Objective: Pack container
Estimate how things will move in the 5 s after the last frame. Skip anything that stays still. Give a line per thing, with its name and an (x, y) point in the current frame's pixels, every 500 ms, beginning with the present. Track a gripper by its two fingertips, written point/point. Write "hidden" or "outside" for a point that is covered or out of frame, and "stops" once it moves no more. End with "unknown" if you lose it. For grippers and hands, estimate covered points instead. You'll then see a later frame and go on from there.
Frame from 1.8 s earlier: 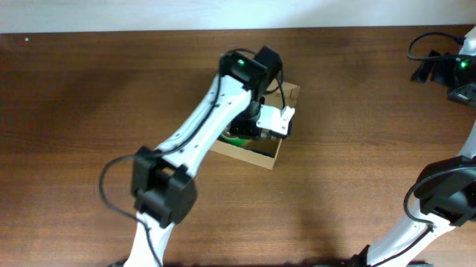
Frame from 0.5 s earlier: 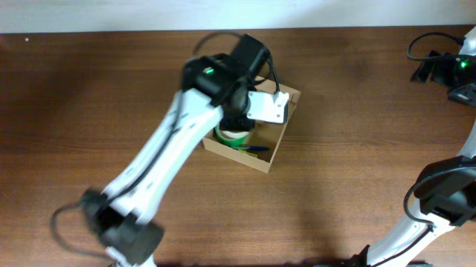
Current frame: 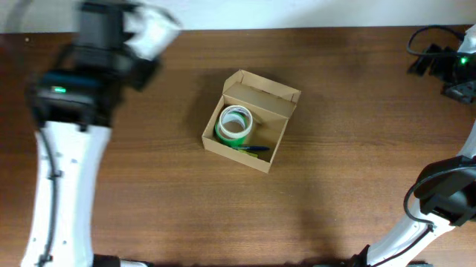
cardboard box with lid: (251, 122) (251, 122) (251, 122) (243, 119) (243, 119) (243, 119) (240, 112) (238, 111) (239, 119) (239, 126) (239, 133)
white tape roll: (236, 122) (236, 122) (236, 122) (230, 124) (230, 124) (230, 124) (228, 124) (225, 125) (225, 125) hidden hidden
green tape roll: (232, 129) (232, 129) (232, 129) (228, 131) (228, 131) (228, 131) (225, 132) (223, 133) (222, 133) hidden hidden
robot's left gripper: (135, 47)/(135, 47) (143, 94)/(143, 94) (153, 96)/(153, 96) (158, 95)/(158, 95) (198, 101)/(198, 101) (211, 95)/(211, 95) (214, 87)/(214, 87) (208, 74)/(208, 74) (213, 80)/(213, 80) (208, 109)/(208, 109) (214, 126)/(214, 126)
robot's right gripper: (409, 69)/(440, 89) (369, 74)/(369, 74) (309, 104)/(309, 104) (283, 100)/(283, 100) (291, 99)/(291, 99) (285, 102)/(285, 102) (268, 91)/(268, 91) (271, 86)/(271, 86) (275, 83)/(275, 83) (266, 115)/(267, 115) (273, 127)/(273, 127)

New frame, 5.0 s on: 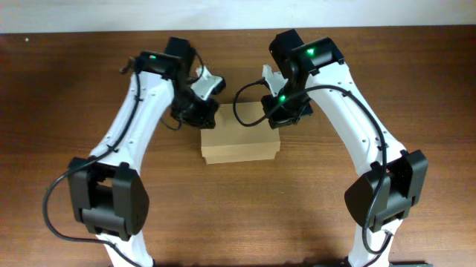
robot's left gripper: (214, 126)/(214, 126) (210, 128)/(210, 128) (209, 135)/(209, 135) (156, 46)/(165, 50) (105, 97)/(133, 100) (102, 131)/(149, 136) stops
robot's right gripper: (273, 127)/(273, 127) (273, 136)/(273, 136) (274, 138)/(274, 138) (309, 67)/(311, 67) (417, 169)/(424, 169) (390, 187)/(447, 190) (390, 187)/(447, 190) (410, 180)/(461, 201) (362, 184)/(395, 202) (357, 188)/(389, 205) (356, 188)/(389, 205)

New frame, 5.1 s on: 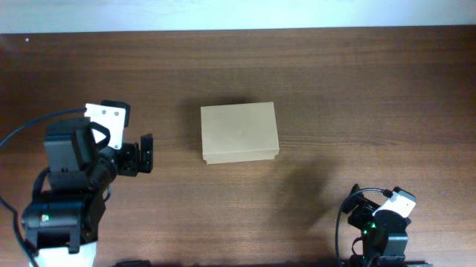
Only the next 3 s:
robot's left gripper: (103, 132)/(150, 137) (81, 132)/(134, 131) (100, 157)/(146, 155) (111, 166)/(154, 166) stops

